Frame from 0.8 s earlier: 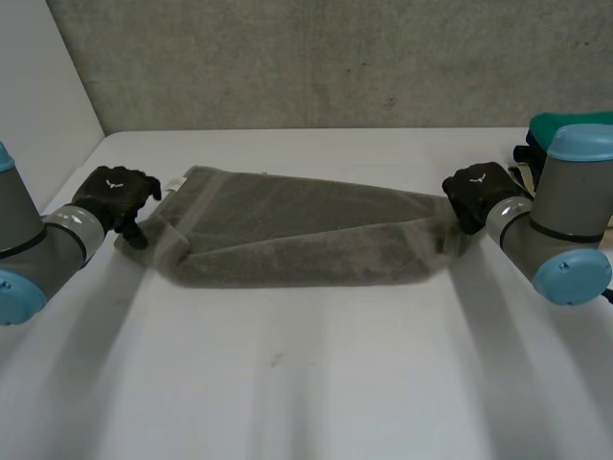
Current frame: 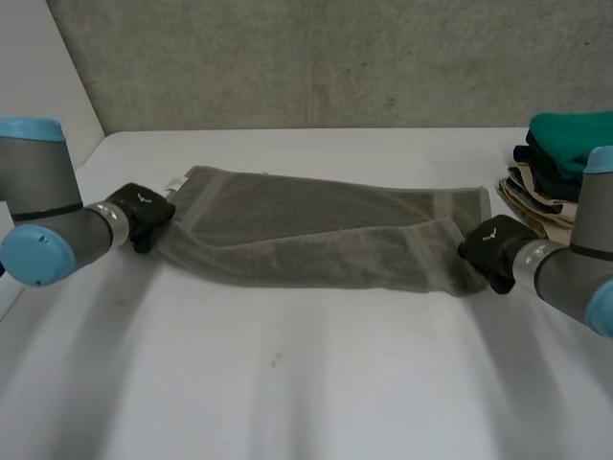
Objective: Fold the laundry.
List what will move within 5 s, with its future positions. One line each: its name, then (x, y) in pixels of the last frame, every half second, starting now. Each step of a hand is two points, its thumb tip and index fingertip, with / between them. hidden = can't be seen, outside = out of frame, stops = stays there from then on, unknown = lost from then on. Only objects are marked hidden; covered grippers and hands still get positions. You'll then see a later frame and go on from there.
grey towel: (318, 233) (292, 212) (266, 192) (287, 179) (295, 222) (294, 231) (292, 228) (289, 227) (287, 227) (286, 225) (290, 216)
left black-gloved robot hand: (148, 245)/(167, 223) (137, 167)/(156, 137) (126, 88)/(146, 50) (147, 171)/(161, 147) (158, 250)/(172, 226) (150, 265)/(164, 247) (141, 228)/(156, 207) (134, 219)/(149, 197) (127, 221)/(142, 198) (121, 222)/(136, 199) (117, 227)/(131, 205)
right black-gloved robot hand: (494, 287)/(467, 260) (443, 224)/(422, 199) (391, 161)/(376, 139) (440, 170)/(425, 146) (416, 257)/(398, 232) (408, 275)/(386, 241) (445, 250)/(400, 216) (453, 243)/(402, 208) (452, 243)/(400, 205) (455, 243)/(405, 205) (475, 245)/(437, 219)

